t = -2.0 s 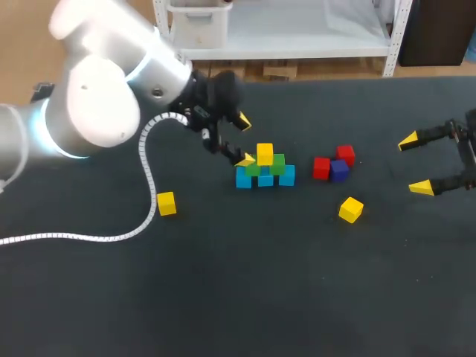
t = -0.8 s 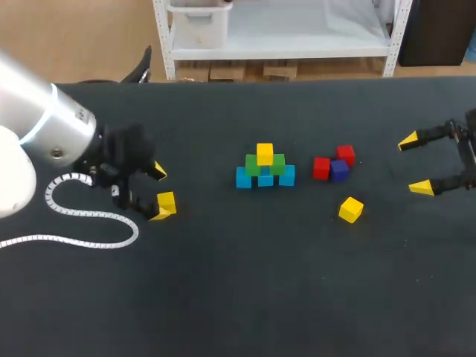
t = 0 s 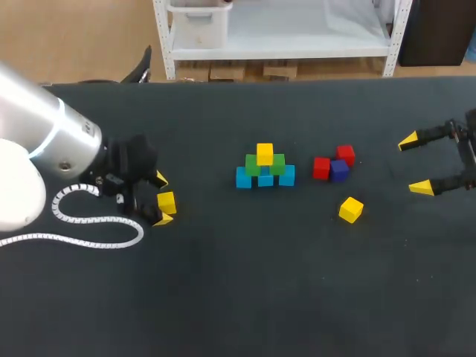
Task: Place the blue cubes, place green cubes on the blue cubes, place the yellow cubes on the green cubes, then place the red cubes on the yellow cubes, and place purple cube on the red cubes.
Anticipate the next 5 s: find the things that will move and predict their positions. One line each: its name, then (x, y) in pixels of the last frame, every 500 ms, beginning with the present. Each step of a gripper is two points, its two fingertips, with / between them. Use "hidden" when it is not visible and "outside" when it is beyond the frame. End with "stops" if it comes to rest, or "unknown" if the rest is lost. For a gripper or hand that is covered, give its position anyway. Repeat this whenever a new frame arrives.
yellow cube: (167, 204) (167, 204) (185, 176) (214, 148) (236, 147) (241, 150) (245, 152) (246, 152) stops
robot's left gripper: (164, 185)/(168, 219) (164, 196)/(166, 208) (179, 165)/(180, 177) (214, 139)/(214, 151) (236, 139)/(235, 150) (242, 142)/(241, 154) (245, 144)/(243, 155) (247, 145)/(245, 156) stops

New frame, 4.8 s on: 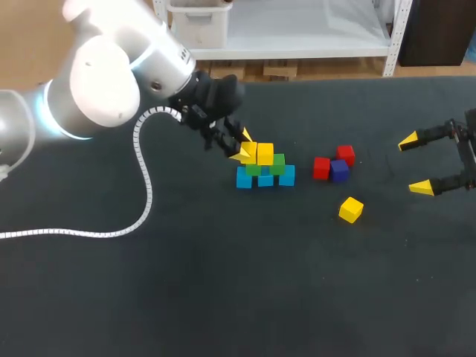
robot's left gripper: (249, 145)/(247, 156) (249, 145)/(247, 157) (243, 128)/(241, 159) (199, 124)/(198, 157) (179, 126)/(175, 163) (178, 124)/(172, 159) stops
robot's right gripper: (409, 186)/(400, 148) (409, 186)/(400, 148) (409, 186)/(400, 148) (409, 186)/(400, 148) (409, 186)/(400, 148) (406, 184)/(386, 144) (410, 208)/(372, 175) (391, 211)/(346, 193) (383, 209)/(341, 188) (379, 218)/(340, 192) (369, 217)/(336, 196)

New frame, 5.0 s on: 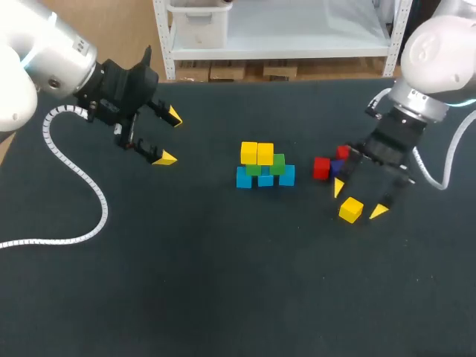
yellow cube: (351, 210) (350, 209) (343, 180) (324, 164) (302, 153) (295, 150) (293, 152) (288, 153) (285, 154) stops
robot's right gripper: (369, 217)/(336, 196) (358, 209)/(344, 201) (352, 183)/(342, 172) (334, 164)/(331, 151) (306, 158)/(309, 146) (301, 155)/(303, 142) (298, 158)/(300, 146) (293, 158)/(295, 146) (290, 159)/(292, 147) stops

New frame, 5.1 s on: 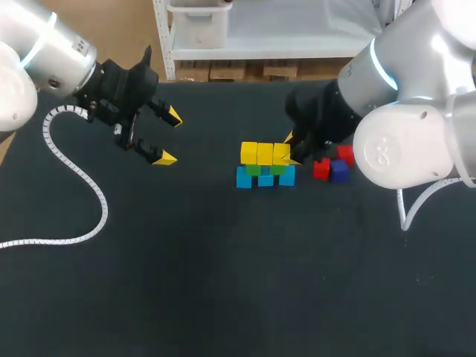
robot's right gripper: (287, 160)/(289, 147) (288, 160)/(289, 146) (286, 161)/(287, 146) (298, 163)/(301, 128) (310, 154)/(311, 143) (303, 154)/(303, 154) (298, 153)/(298, 153) (295, 152)/(295, 151) (298, 152)/(298, 152) (323, 157)/(322, 143) (368, 157)/(361, 123)

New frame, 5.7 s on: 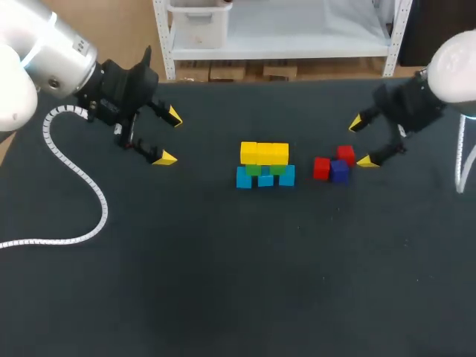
red cube: (345, 155) (343, 152) (341, 144) (333, 127) (312, 120) (286, 127) (273, 137) (274, 141) stops
robot's right gripper: (360, 163)/(353, 131) (350, 159)/(343, 136) (344, 154)/(341, 143) (341, 127)/(341, 117) (317, 120)/(317, 109) (291, 132)/(291, 120) (278, 143)/(278, 130) (278, 147)/(278, 135) stops

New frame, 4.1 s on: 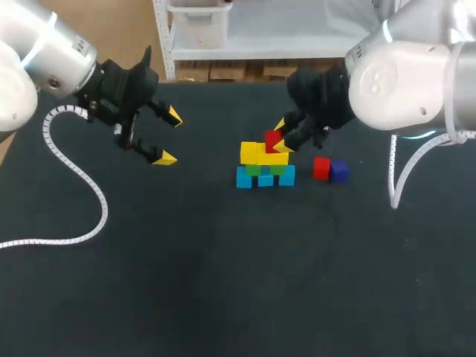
red cube: (321, 168) (321, 168) (321, 168) (321, 168) (321, 168) (321, 168) (321, 168) (321, 168) (323, 171) (330, 185) (337, 198)
robot's right gripper: (278, 148)/(278, 136) (278, 148)/(278, 136) (278, 148)/(278, 136) (277, 149)/(277, 135) (281, 154)/(281, 120) (321, 154)/(320, 120) (326, 173)/(328, 139) (323, 177)/(324, 144) (319, 177)/(319, 151) (320, 161)/(320, 150) (339, 169)/(338, 157)

